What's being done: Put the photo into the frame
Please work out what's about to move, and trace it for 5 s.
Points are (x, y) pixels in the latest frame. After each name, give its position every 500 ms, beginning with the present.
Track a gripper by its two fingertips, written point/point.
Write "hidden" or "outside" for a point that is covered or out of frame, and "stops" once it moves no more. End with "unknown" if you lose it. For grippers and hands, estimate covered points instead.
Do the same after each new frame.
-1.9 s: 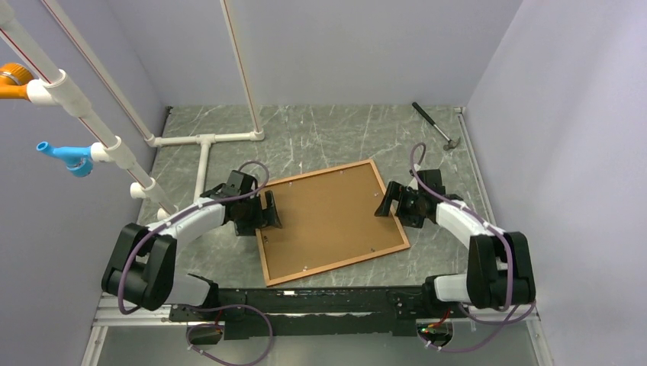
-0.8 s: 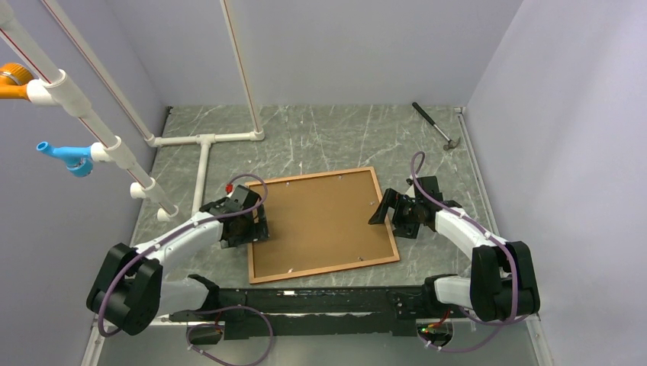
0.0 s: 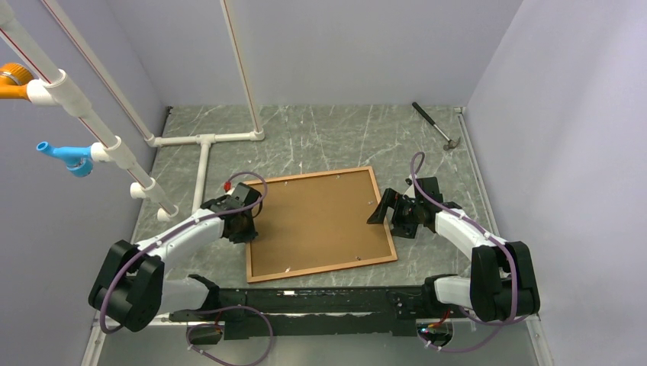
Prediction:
robot's left gripper: (246, 240)/(250, 239) (233, 241)/(253, 238) (239, 238)/(259, 233) (240, 237)/(258, 232) (242, 231)/(243, 231) (243, 231)/(244, 231) (234, 233)/(254, 227) (237, 238)/(256, 233) stops
robot's right gripper: (368, 222)/(389, 233) (368, 222)/(389, 233) (366, 221)/(386, 232) (365, 221)/(385, 233) (364, 221)/(384, 232) (364, 221)/(385, 232) (370, 218)/(393, 227) (367, 210)/(392, 216) (363, 199)/(385, 204) (364, 200)/(381, 202) (368, 201)/(378, 202)

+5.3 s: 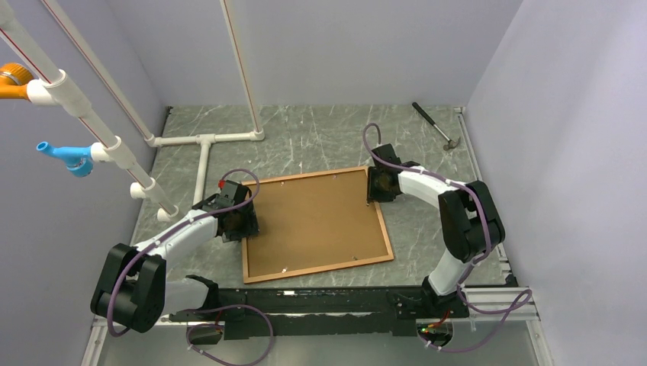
robot's right gripper: (370, 201)/(378, 202) (365, 208)/(382, 207) (373, 206)/(379, 205) (374, 205)/(381, 205) (369, 205)/(387, 204) (368, 204)/(378, 204) (370, 204)/(378, 204) (371, 203)/(382, 203) (376, 203)/(378, 203) (366, 203)/(389, 207) (360, 215)/(381, 221)

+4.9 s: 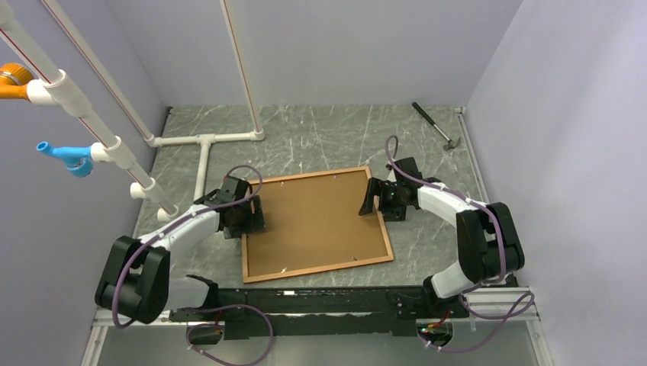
wooden picture frame with photo: (312, 220) (306, 214) (301, 212) (301, 212) (301, 206) (299, 195) (293, 196) (288, 199) (283, 197) (281, 193) (281, 187)
robot's left gripper: (243, 235)/(265, 229) (235, 217)/(260, 213) (233, 209)/(261, 206) (256, 211)/(280, 218) (287, 221)/(307, 241) (294, 223)/(313, 250) (293, 219)/(309, 242) (295, 222)/(299, 230) (291, 220)/(293, 226) (282, 216)/(286, 222) (277, 213)/(281, 220)
robot's right gripper: (360, 214)/(382, 219) (352, 211)/(374, 219) (358, 229)/(381, 236) (367, 247)/(371, 248) (369, 239)/(370, 239) (367, 223)/(368, 223) (365, 218)/(367, 218) (363, 215)/(365, 216) (350, 189)/(375, 194) (356, 165)/(378, 152) (361, 206)/(371, 163)

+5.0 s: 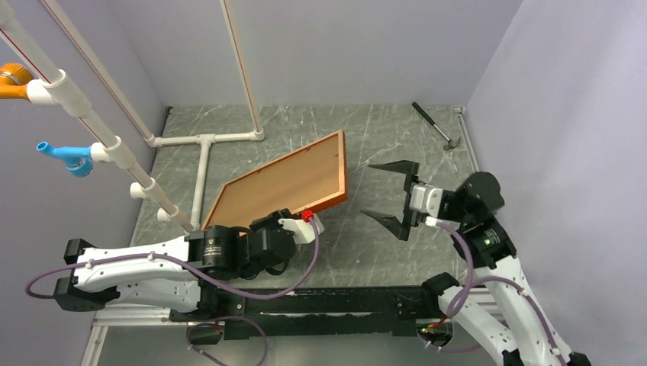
wooden picture frame with photo: (281, 187) (280, 184) (283, 189) (285, 202) (282, 208) (282, 206) (291, 204) (303, 213) (306, 217) stops
robot's left gripper: (277, 214)/(281, 220) (275, 214)/(280, 220) (278, 216)/(282, 223) (278, 210)/(283, 220) (287, 180)/(315, 212) (279, 170)/(310, 199) (291, 180)/(322, 199) (281, 213)/(309, 215) (262, 227)/(289, 222) (256, 247)/(282, 238) (261, 255)/(283, 243)
robot's right gripper: (360, 208)/(367, 166) (341, 211)/(337, 175) (324, 205)/(320, 190) (328, 208)/(326, 200) (333, 214)/(331, 206) (340, 201)/(339, 194) (353, 192)/(354, 189) (363, 206)/(365, 206) (371, 211)/(385, 220) (376, 197)/(396, 207) (361, 186)/(378, 195)

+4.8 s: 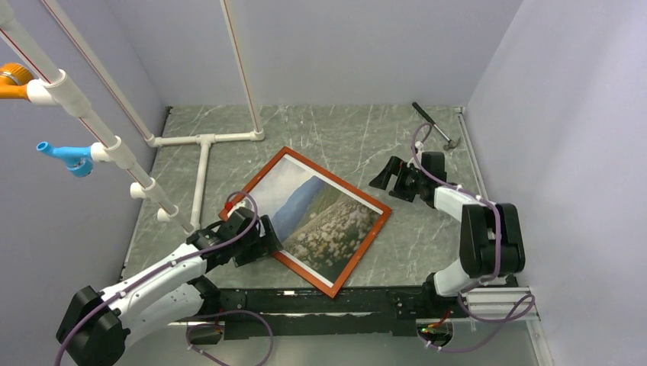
wooden picture frame with photo: (307, 218) (308, 217) (319, 213) (325, 207) (325, 200) (320, 204) stops
robot's left gripper: (255, 257)/(281, 246) (265, 250)/(285, 239) (268, 238)/(291, 230) (274, 212)/(300, 207) (278, 189)/(303, 186) (269, 198)/(295, 195) (268, 203)/(294, 200) (269, 203)/(295, 200) (250, 195)/(279, 193) (237, 198)/(265, 205) (215, 191)/(245, 195)
robot's right gripper: (371, 183)/(389, 192) (352, 188)/(369, 195) (359, 196)/(377, 203) (367, 211)/(386, 218) (358, 217)/(376, 225) (355, 215)/(374, 224) (355, 217)/(374, 225) (357, 220)/(376, 228) (368, 208)/(391, 213) (395, 196)/(422, 198) (409, 195)/(438, 200)

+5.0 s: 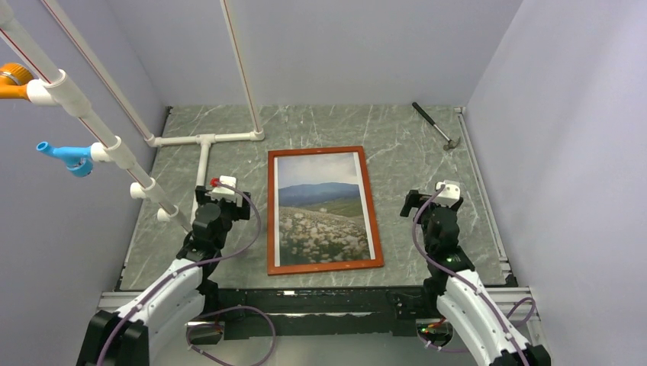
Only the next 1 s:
robot's left gripper: (214, 190)/(244, 195) (200, 189)/(230, 189) (189, 178)/(218, 175)
robot's right gripper: (409, 195)/(438, 200) (421, 194)/(449, 201) (421, 187)/(448, 194)

